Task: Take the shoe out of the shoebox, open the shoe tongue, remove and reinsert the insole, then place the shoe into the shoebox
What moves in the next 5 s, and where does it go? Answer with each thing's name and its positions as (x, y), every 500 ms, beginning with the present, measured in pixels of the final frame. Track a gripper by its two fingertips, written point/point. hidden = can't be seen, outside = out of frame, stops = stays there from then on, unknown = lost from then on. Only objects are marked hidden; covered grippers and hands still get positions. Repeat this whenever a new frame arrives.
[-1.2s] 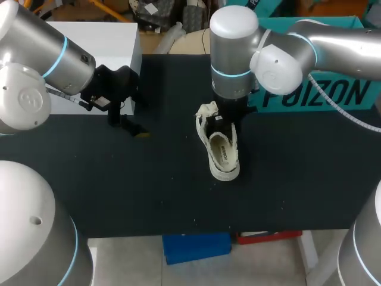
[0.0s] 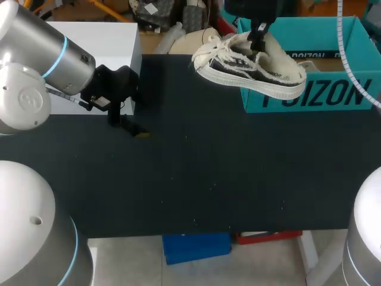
black and cream canvas sneaker: (250, 67) (267, 60) (284, 48) (293, 34) (292, 32) (295, 30) (306, 23) (303, 25) (301, 30) (300, 41) (299, 52)
robot's right gripper: (257, 57)/(257, 57) (268, 56)/(268, 56) (288, 34)/(288, 34) (292, 23)/(292, 23) (292, 22)/(292, 22) (294, 21)/(294, 21) (307, 12)/(307, 11) (308, 11)/(308, 11) (301, 23)/(300, 23) (300, 35)/(300, 35) (298, 45)/(298, 44)

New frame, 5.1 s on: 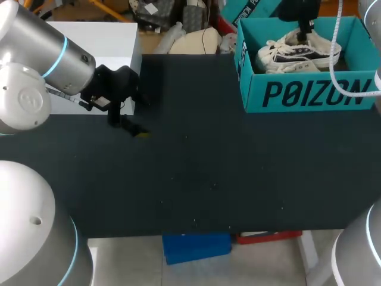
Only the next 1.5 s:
robot's right gripper: (298, 46)/(298, 45) (301, 50)/(299, 43) (305, 36)/(305, 31) (299, 29)/(300, 25)

